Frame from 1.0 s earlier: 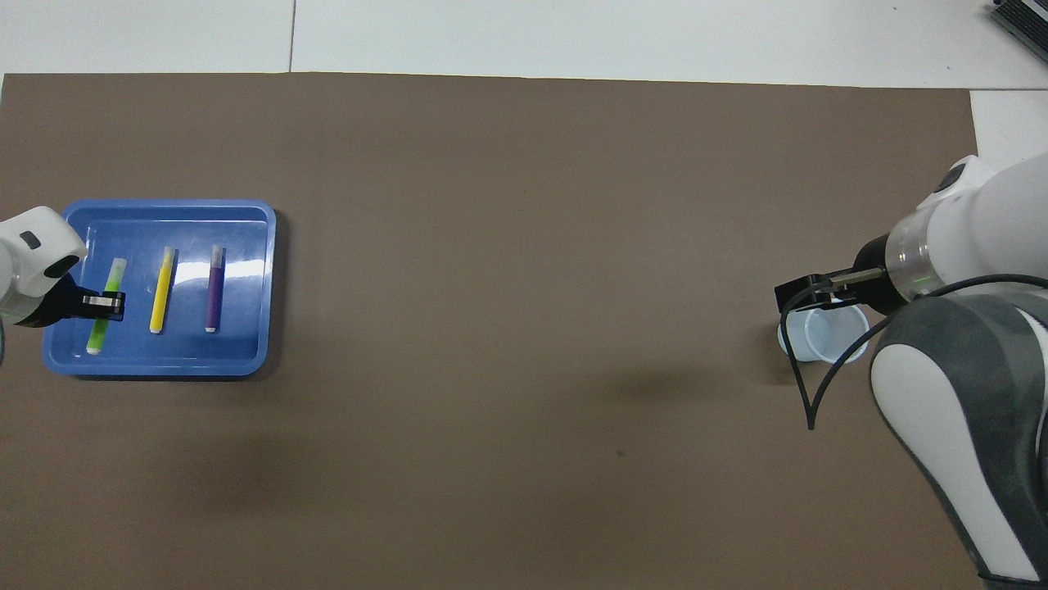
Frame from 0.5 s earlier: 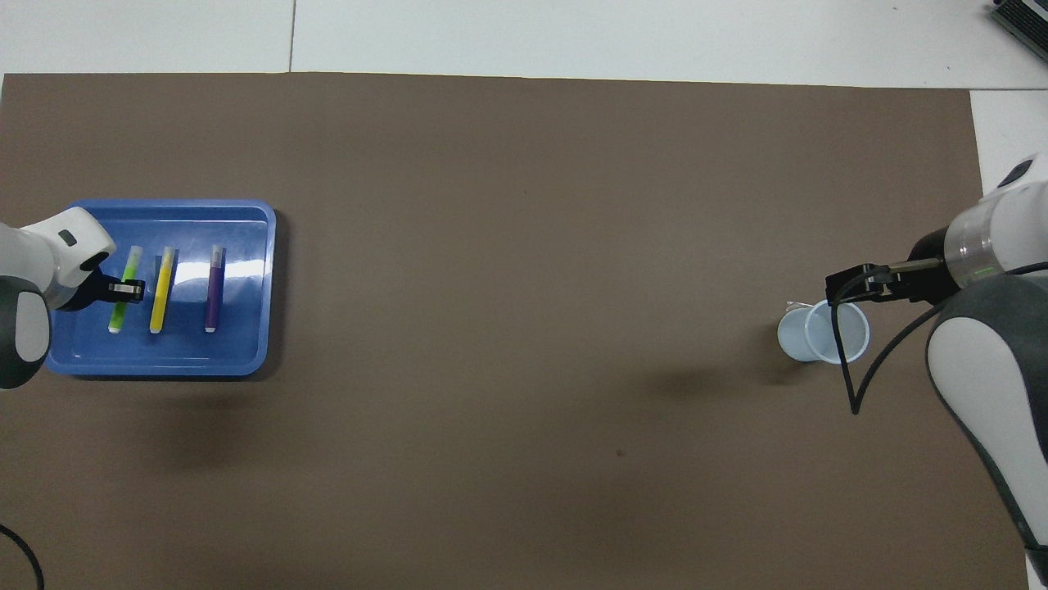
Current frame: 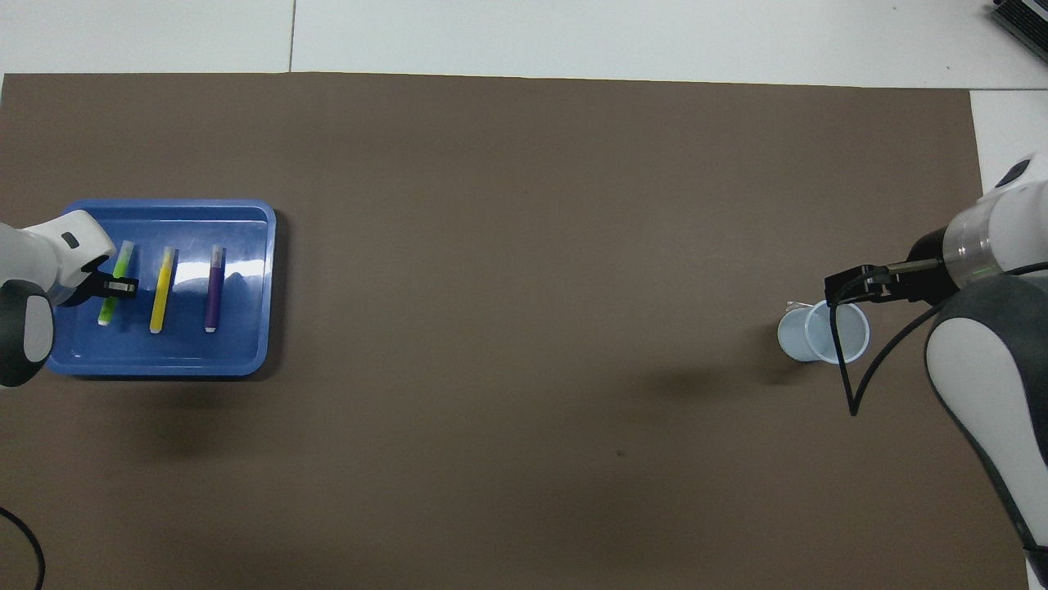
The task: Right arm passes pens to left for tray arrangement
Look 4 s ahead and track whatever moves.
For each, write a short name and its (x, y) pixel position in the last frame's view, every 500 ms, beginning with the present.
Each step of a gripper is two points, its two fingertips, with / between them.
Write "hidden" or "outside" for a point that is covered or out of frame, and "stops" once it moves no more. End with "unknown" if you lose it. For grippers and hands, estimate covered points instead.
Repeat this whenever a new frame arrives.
robot's left gripper: (119, 289)/(108, 288) (140, 288)/(87, 279) (137, 261)/(72, 255) (132, 239)/(59, 242) (119, 237)/(36, 246) (135, 241)/(45, 255) (107, 247)/(15, 264) (91, 244)/outside (91, 254)/outside
robot's right gripper: (907, 292)/(831, 297) (916, 288)/(840, 296) (928, 291)/(851, 299) (938, 295)/(860, 302) (938, 294)/(860, 302) (951, 293)/(871, 300) stops

